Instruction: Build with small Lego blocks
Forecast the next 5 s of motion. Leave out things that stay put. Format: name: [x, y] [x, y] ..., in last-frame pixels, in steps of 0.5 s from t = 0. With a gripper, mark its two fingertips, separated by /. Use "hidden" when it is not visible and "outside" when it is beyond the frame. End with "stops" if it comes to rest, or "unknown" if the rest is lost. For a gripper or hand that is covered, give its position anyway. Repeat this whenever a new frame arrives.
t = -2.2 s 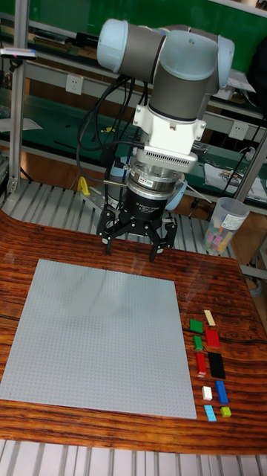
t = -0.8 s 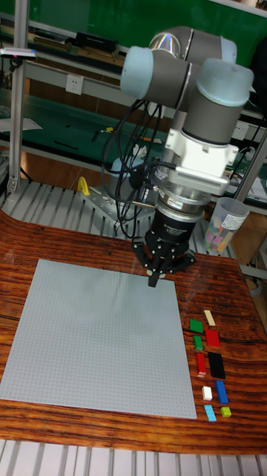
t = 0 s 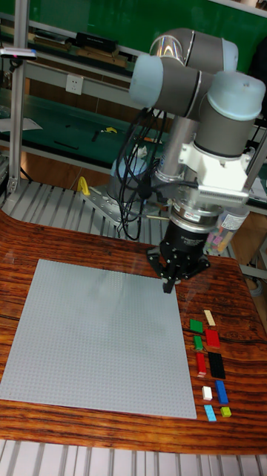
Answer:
black two-finger gripper: [166, 292]/[169, 293] [167, 297]/[180, 298] [170, 303]/[193, 305] [175, 312]/[203, 314] [182, 323]/[209, 325] [188, 329]/[217, 331] [193, 335]/[222, 337] [204, 340]/[234, 343] [206, 339]/[237, 342] [207, 339]/[237, 342] [203, 343]/[234, 345]

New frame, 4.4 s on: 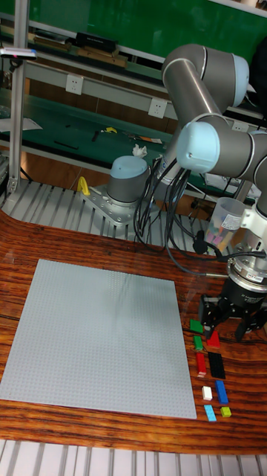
black two-finger gripper: [208, 338]/[238, 341] [204, 343]/[235, 344] [201, 344]/[231, 345] [199, 342]/[229, 343] [198, 340]/[227, 342] [196, 338]/[226, 340] [194, 340]/[224, 343] [193, 342]/[222, 345] [192, 342]/[221, 345] [192, 343]/[221, 346] [192, 347]/[220, 349]

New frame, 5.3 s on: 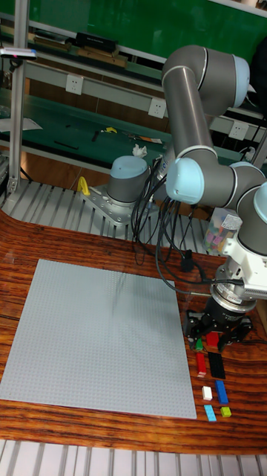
black two-finger gripper: [192, 349]/[220, 351] [193, 358]/[222, 359] [194, 362]/[223, 363] [193, 363]/[222, 365] [187, 365]/[217, 367] [183, 367]/[213, 370] [183, 365]/[213, 370] [183, 365]/[212, 370] [186, 366]/[208, 369] [189, 367]/[204, 369] [191, 367]/[201, 369]

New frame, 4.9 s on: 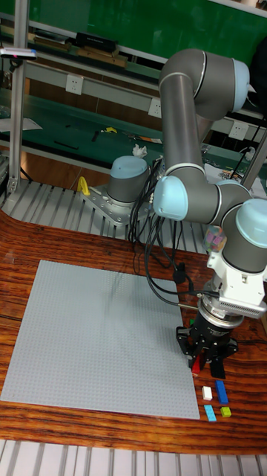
long red Lego brick: [196, 363] [196, 364] [198, 363] [204, 358] [209, 353] [210, 352] [200, 351] [184, 346] [167, 341] [155, 337] [143, 332]
black two-finger gripper: [191, 367]/[201, 369] [191, 367]/[201, 369] [193, 367]/[203, 368] [198, 362]/[208, 364] [203, 358]/[214, 359] [204, 358]/[214, 359] [194, 356]/[205, 358] [178, 351]/[188, 352] [161, 346]/[171, 347] [149, 342]/[160, 343] [137, 337]/[148, 339]

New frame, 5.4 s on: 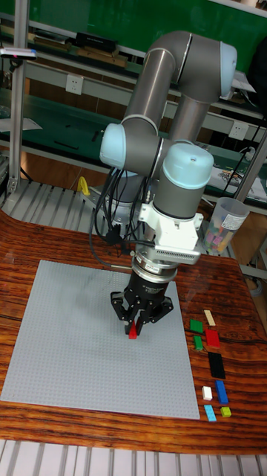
long red Lego brick: [133, 329] [133, 331] [133, 334] [135, 335] [138, 337] [139, 339] [137, 343] [135, 347] [134, 349] [132, 348] [130, 347]
black two-finger gripper: [127, 334]/[138, 335] [127, 336]/[138, 338] [128, 339]/[138, 340] [130, 340]/[140, 342] [132, 342]/[143, 343] [134, 344]/[144, 345] [132, 348]/[142, 349] [130, 352]/[140, 353] [128, 354]/[139, 355] [126, 353]/[137, 354] [124, 352]/[135, 353]

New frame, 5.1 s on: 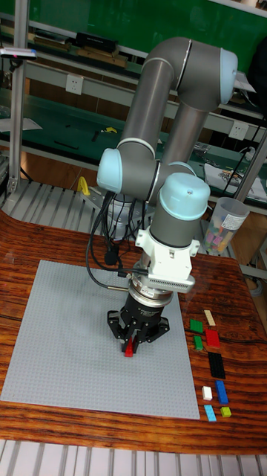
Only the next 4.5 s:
black two-finger gripper: [123, 351]/[134, 353] [126, 352]/[137, 354] [127, 353]/[138, 354] [127, 353]/[138, 354] [126, 353]/[137, 354] [126, 352]/[137, 354] [126, 352]/[137, 354] [126, 351]/[137, 353] [125, 352]/[140, 354] [124, 353]/[142, 354]

